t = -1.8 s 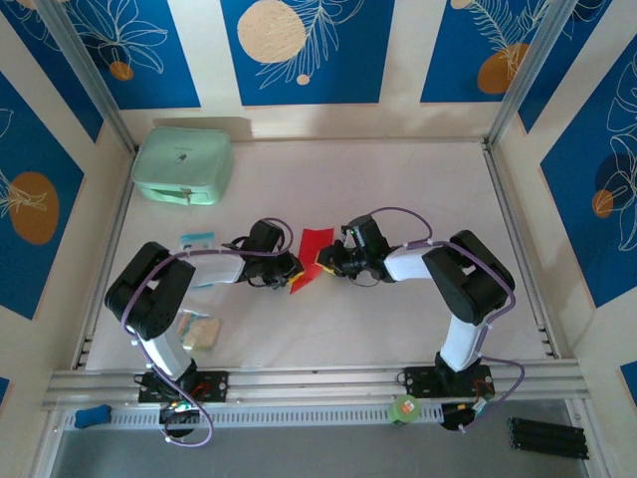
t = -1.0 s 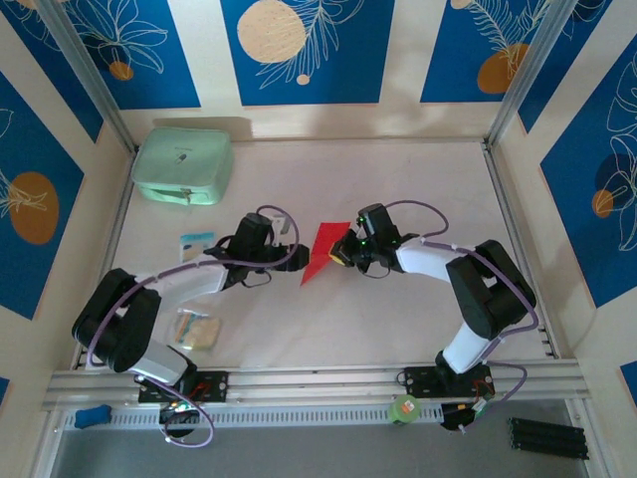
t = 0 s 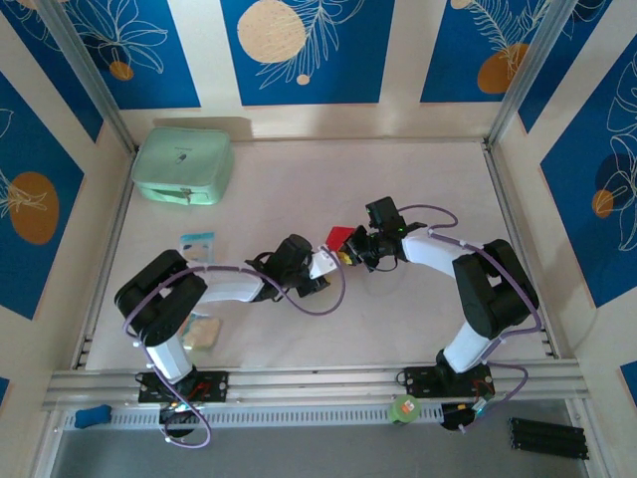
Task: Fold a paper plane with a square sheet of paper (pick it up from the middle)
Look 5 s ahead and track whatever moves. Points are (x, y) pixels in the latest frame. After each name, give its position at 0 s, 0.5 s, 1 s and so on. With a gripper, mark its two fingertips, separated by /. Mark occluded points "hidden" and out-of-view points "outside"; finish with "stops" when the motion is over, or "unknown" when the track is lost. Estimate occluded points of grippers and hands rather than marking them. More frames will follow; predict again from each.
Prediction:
red folded paper: (338, 248) (341, 250) (344, 253) (346, 255) (351, 260) (351, 262) (348, 263) (345, 265) stops
robot's left gripper: (321, 265)/(327, 278) (323, 265)/(326, 270) (323, 270)/(324, 271) (326, 274)/(326, 274) (328, 279)/(328, 280) (329, 281)/(329, 281) (330, 283)/(330, 283) (331, 284)/(332, 284) (331, 284)/(332, 284) (330, 284)/(334, 285) (328, 280)/(332, 281)
robot's right gripper: (343, 255)/(343, 255) (343, 256)/(343, 256) (339, 253)/(346, 263) (354, 243)/(367, 259) (362, 249)/(375, 265) (364, 251)/(377, 268) (370, 257)/(384, 272) (357, 266)/(371, 276) (348, 266)/(361, 273) stops

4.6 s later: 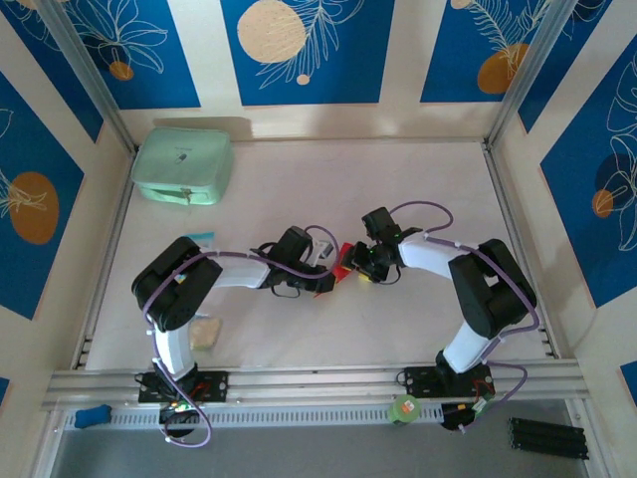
robot's left gripper: (329, 284)/(334, 285) (328, 278)/(333, 279) (327, 279)/(329, 279) stops
robot's right gripper: (347, 267)/(361, 275) (346, 268)/(361, 275) (346, 268)/(361, 274) (343, 265)/(358, 272) (345, 270)/(357, 274) (340, 269)/(357, 275) (344, 270)/(358, 275) (348, 272)/(359, 276) (350, 274)/(359, 277) (348, 270)/(357, 274) (338, 265)/(343, 267)

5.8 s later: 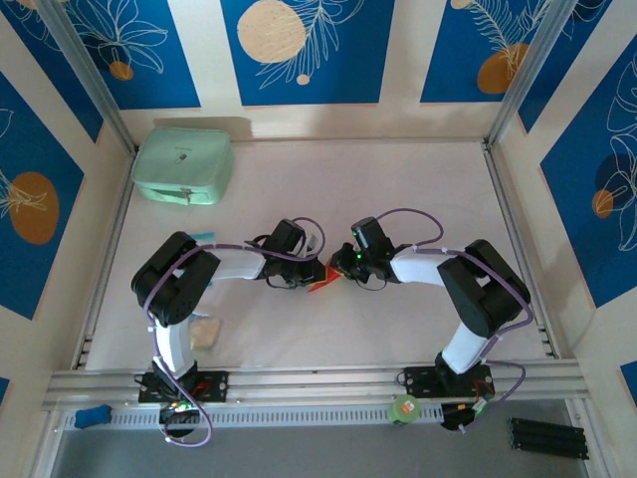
robot's left gripper: (324, 281)/(326, 280) (324, 281)/(326, 280) (323, 281)/(326, 280) (310, 272)/(318, 270) (320, 275)/(323, 274) (323, 283)/(326, 282) (322, 286)/(324, 285) (322, 287)/(324, 287) (322, 287)/(324, 287) (319, 284)/(321, 283) (321, 291)/(322, 291)

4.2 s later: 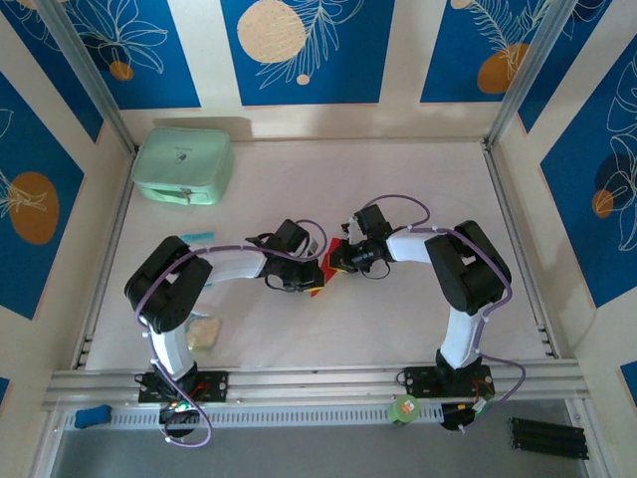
robot's right gripper: (332, 266)/(333, 266) (332, 266)/(333, 266) (332, 266)/(333, 266) (331, 265)/(333, 266) (330, 264)/(334, 265) (330, 261)/(334, 263) (339, 253)/(350, 259) (336, 256)/(351, 263) (339, 264)/(350, 268) stops

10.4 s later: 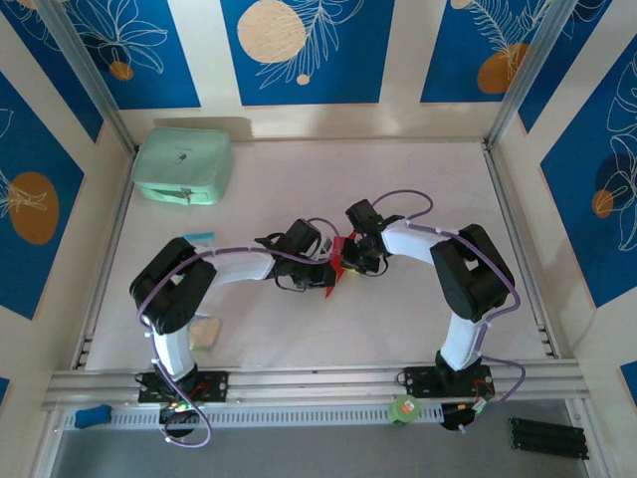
robot's left gripper: (332, 284)/(335, 284) (332, 288)/(334, 288) (332, 289)/(333, 289) (333, 289)/(333, 289) (333, 290)/(333, 290) (332, 292)/(333, 292) (328, 300)/(328, 300) (327, 282)/(328, 282) stops
robot's right gripper: (346, 268)/(350, 269) (346, 268)/(350, 269) (346, 268)/(350, 269) (344, 260)/(347, 261) (339, 268)/(339, 268) (338, 267)/(338, 267) (337, 267)/(337, 267) (333, 267)/(333, 267) (332, 268)/(332, 268) (336, 264)/(336, 264) (347, 253)/(348, 253)

